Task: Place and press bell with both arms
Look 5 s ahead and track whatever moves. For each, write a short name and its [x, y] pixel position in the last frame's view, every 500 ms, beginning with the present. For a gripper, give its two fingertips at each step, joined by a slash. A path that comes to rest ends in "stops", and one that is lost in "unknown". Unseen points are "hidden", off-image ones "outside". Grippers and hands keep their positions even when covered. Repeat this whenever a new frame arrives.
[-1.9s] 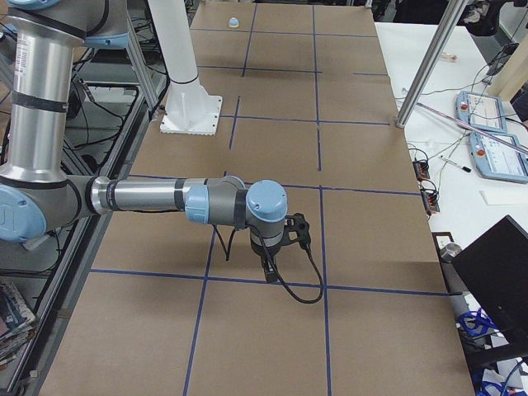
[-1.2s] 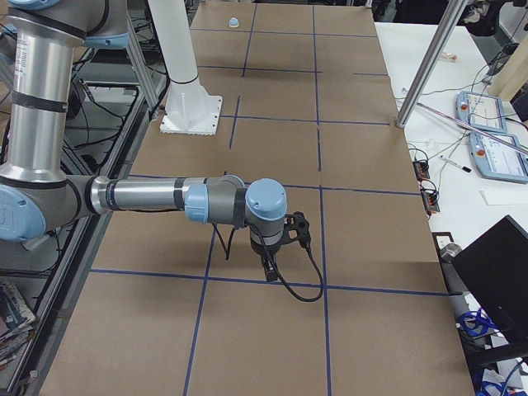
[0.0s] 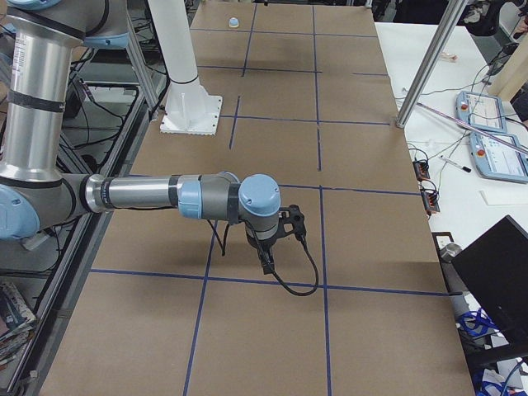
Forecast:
small blue and white bell: [233, 22] [233, 22] [233, 22] [233, 22] [233, 22] [233, 22] [233, 22] [233, 22] [234, 23] [236, 28] [241, 35]
robot's left gripper: [265, 4]/[262, 10] [254, 15]/[252, 22] [243, 14]/[241, 21] [238, 13]/[235, 20] [235, 16]/[232, 23] [236, 23]/[231, 30] [235, 22]/[231, 29] [234, 22]/[230, 29] [233, 23]/[229, 29] [233, 27]/[230, 31] [239, 39]/[237, 41]

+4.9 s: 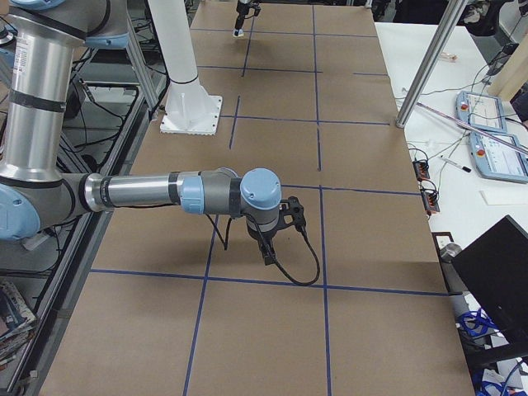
small blue and white bell: [238, 33] [262, 46] [281, 64] [293, 90] [299, 108] [298, 115] stops
robot's left gripper: [238, 38]/[236, 40] [257, 49]/[256, 50] [285, 67]/[286, 69] [295, 95]/[296, 102] [297, 107]/[298, 116] [295, 111]/[296, 120] [296, 108]/[298, 120] [303, 84]/[305, 93] [300, 47]/[302, 53] [298, 23]/[296, 30] [292, 17]/[290, 24]
robot's right gripper: [260, 230]/[268, 258] [260, 230]/[268, 257] [261, 230]/[269, 258] [261, 230]/[268, 258] [261, 230]/[268, 258] [261, 230]/[268, 258] [261, 228]/[269, 256] [281, 194]/[286, 219] [303, 130]/[304, 151] [302, 98]/[301, 114] [303, 98]/[302, 101]

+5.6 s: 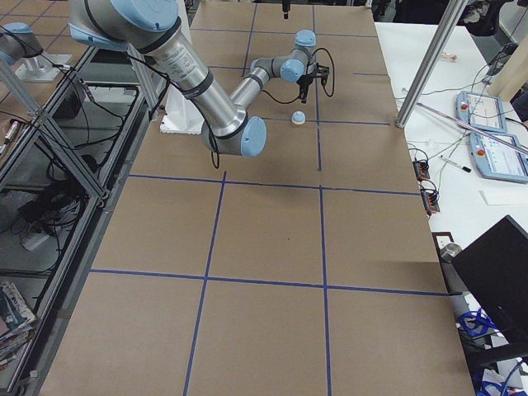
robot's left gripper: [286, 13]/[284, 20] [284, 12]/[282, 19] [284, 11]/[282, 18] [284, 11]/[282, 18] [284, 11]/[282, 18] [284, 10]/[281, 17] [283, 10]/[281, 17] [283, 10]/[281, 17] [280, 8]/[277, 15] outside/[276, 6] outside
robot's right gripper: [303, 104]/[303, 104] [302, 109]/[302, 109] [300, 112]/[300, 112] [299, 112]/[299, 112] [298, 115]/[298, 115] [298, 115]/[298, 115] [301, 109]/[301, 109] [306, 114]/[306, 114] [310, 149]/[310, 149] [301, 199]/[301, 199] [288, 228]/[289, 240]

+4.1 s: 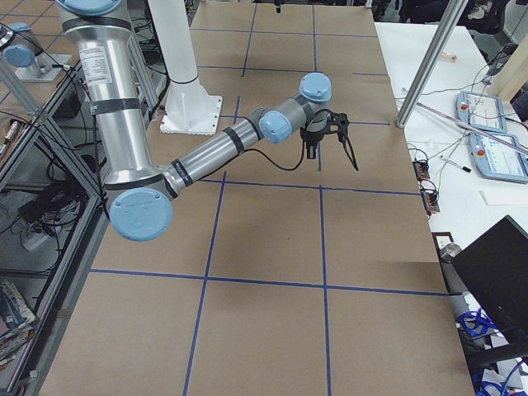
robot's left gripper: [280, 6]/[276, 14] outside/[276, 3] outside outside stops
robot's right gripper: [310, 159]/[310, 159] [297, 210]/[297, 210] [286, 229]/[287, 246] [280, 231]/[282, 260] [275, 237]/[276, 267] [274, 237]/[276, 266] [276, 233]/[279, 262] stops

